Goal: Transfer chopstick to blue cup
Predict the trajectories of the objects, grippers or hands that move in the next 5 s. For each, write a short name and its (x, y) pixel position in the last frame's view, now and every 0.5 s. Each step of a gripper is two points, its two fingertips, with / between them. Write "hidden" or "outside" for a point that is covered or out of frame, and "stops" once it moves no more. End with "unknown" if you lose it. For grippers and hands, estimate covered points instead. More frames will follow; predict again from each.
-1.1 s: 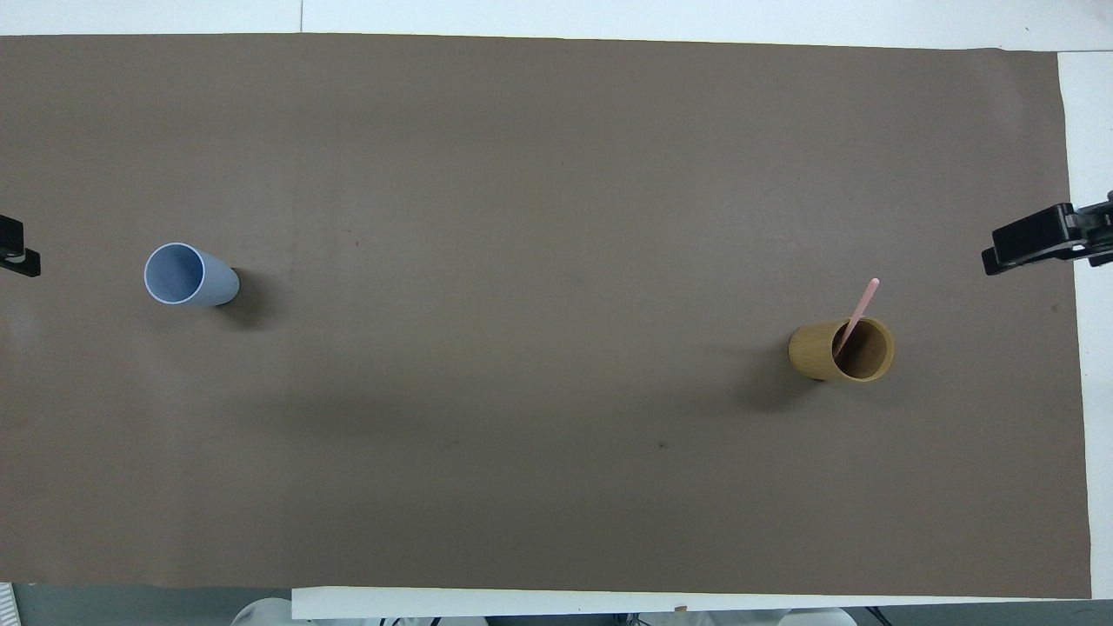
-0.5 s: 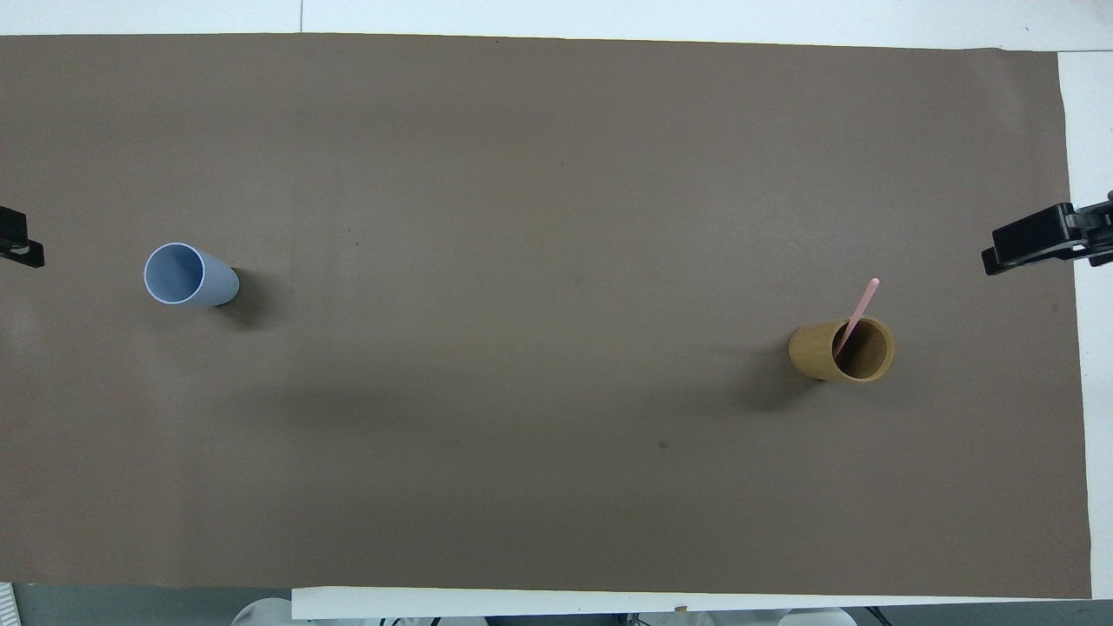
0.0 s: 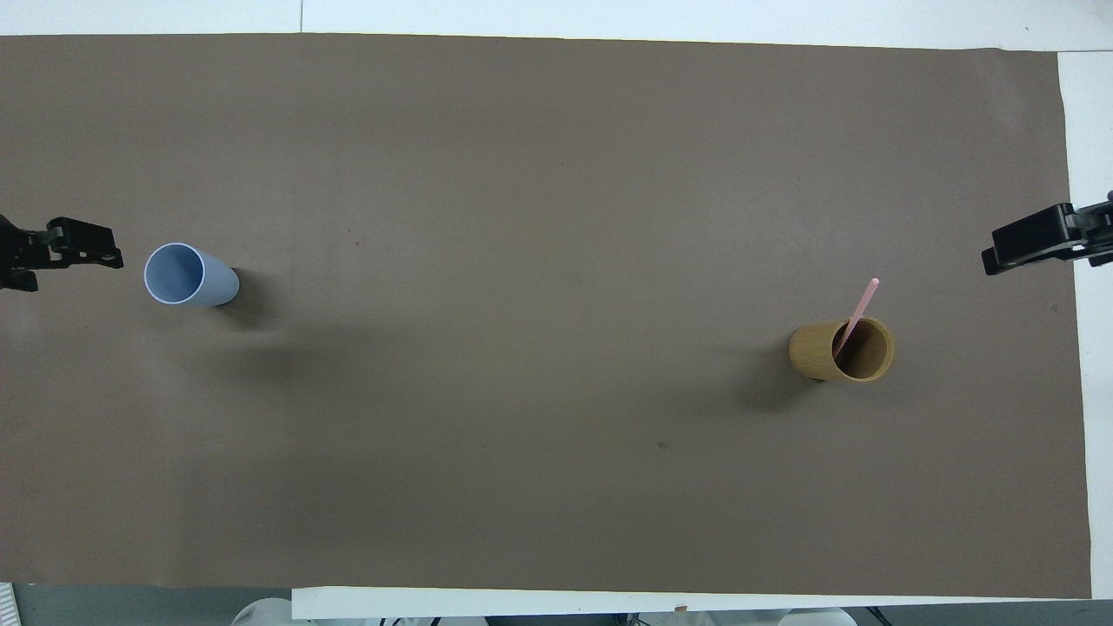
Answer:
blue cup: (190, 275) (190, 275) (186, 275) (254, 252) (437, 295) (462, 301) stops
robot's left gripper: (109, 257)/(28, 279) (162, 258)/(93, 278) (148, 275)/(125, 282) (215, 260)/(212, 261) (411, 303)/(408, 305) (436, 312)/(431, 314) (455, 298)/(408, 325) (368, 261)/(302, 301) (84, 244)/outside (64, 245)/outside (62, 250)/outside
robot's right gripper: (1089, 253)/(991, 261) (1089, 253)/(991, 261) (1089, 253)/(991, 261) (1095, 253)/(997, 261) outside/(1014, 262) (1090, 223)/(992, 231) (982, 232)/(903, 250) (915, 262)/(844, 286) (889, 274)/(827, 296) (875, 301)/(828, 318) (863, 303)/(839, 312)

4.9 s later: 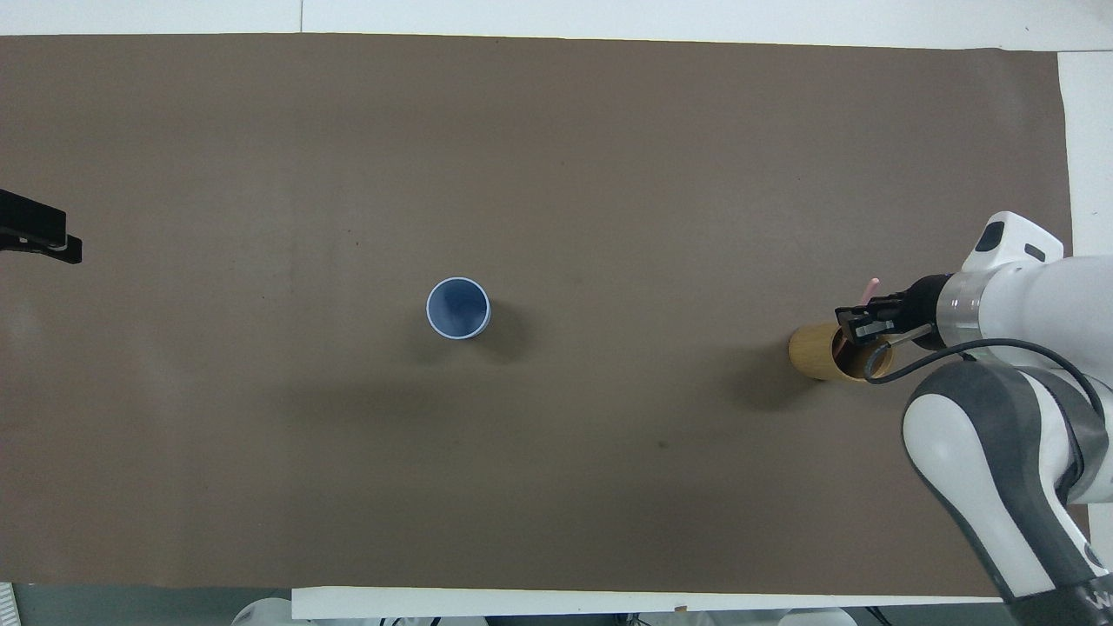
pink chopstick: (856, 318) (856, 318) (867, 308) (854, 251) (798, 219) hidden hidden hidden hidden (457, 273) (457, 273)
robot's right gripper: (865, 303)/(837, 313) (858, 302)/(845, 307) (874, 286)/(868, 288) (943, 204)/(934, 206) (635, 211)/(626, 212) (451, 209)/(443, 209) (434, 226)/(426, 227) (446, 243)/(439, 244) (478, 245)/(436, 249) (607, 165)/(513, 164) (1039, 171)/(925, 171)

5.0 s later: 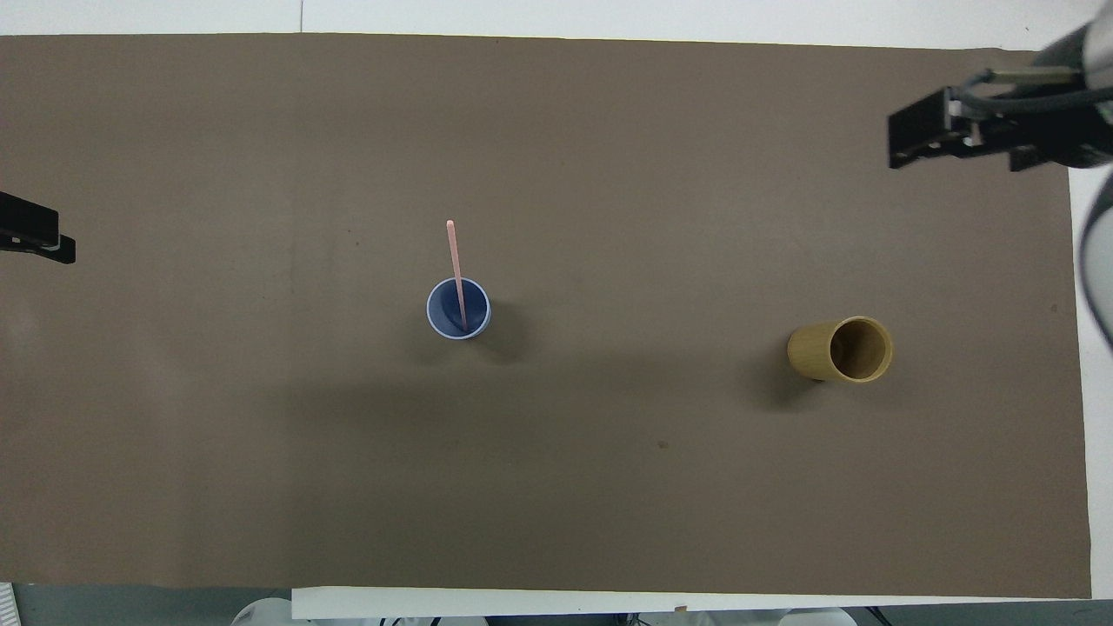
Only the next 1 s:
robot's right gripper: (1025, 164)/(911, 163) outside/(1047, 265) outside/(1041, 300)

